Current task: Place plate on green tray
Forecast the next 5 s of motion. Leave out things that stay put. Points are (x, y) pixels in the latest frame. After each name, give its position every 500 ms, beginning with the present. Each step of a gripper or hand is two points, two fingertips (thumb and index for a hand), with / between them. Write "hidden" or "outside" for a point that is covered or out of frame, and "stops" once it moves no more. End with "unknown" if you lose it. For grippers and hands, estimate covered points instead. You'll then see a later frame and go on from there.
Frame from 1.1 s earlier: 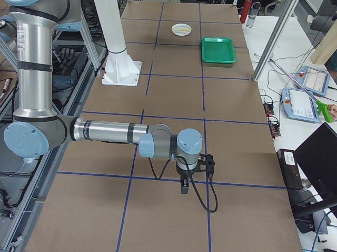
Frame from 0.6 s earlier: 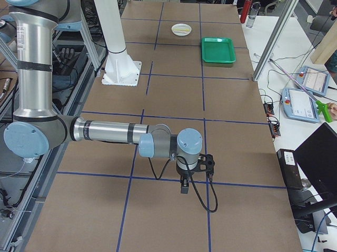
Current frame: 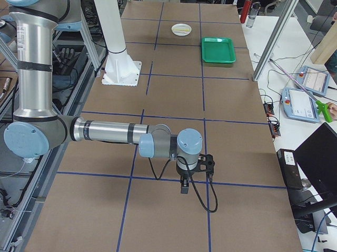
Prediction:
white plate with yellow utensil: (181, 29) (181, 29) (181, 29) (181, 30) (181, 30) (186, 32) (199, 34) (211, 37) (217, 41) (219, 47) (219, 48)
right gripper: outside outside (183, 23)/(183, 21) (182, 24)/(182, 22) (181, 25)/(181, 24) (185, 27)/(185, 26) (195, 29)/(195, 28) (206, 32)/(205, 30) (212, 35)/(210, 34) (214, 39)/(212, 38) (211, 33)/(209, 32)
human hand: (328, 106)/(329, 103) (328, 107)/(329, 104) (329, 107)/(330, 104) (330, 102)/(331, 99) (332, 97)/(333, 93) (333, 94)/(333, 90) outside outside outside outside outside

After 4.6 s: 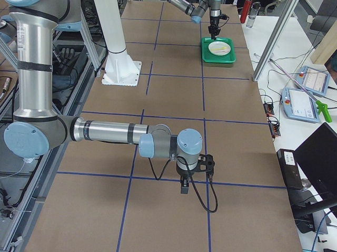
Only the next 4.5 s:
right gripper: (215, 40)/(212, 39) (210, 32)/(208, 30) (205, 24)/(204, 22) (203, 19)/(202, 17) outside outside outside outside outside outside

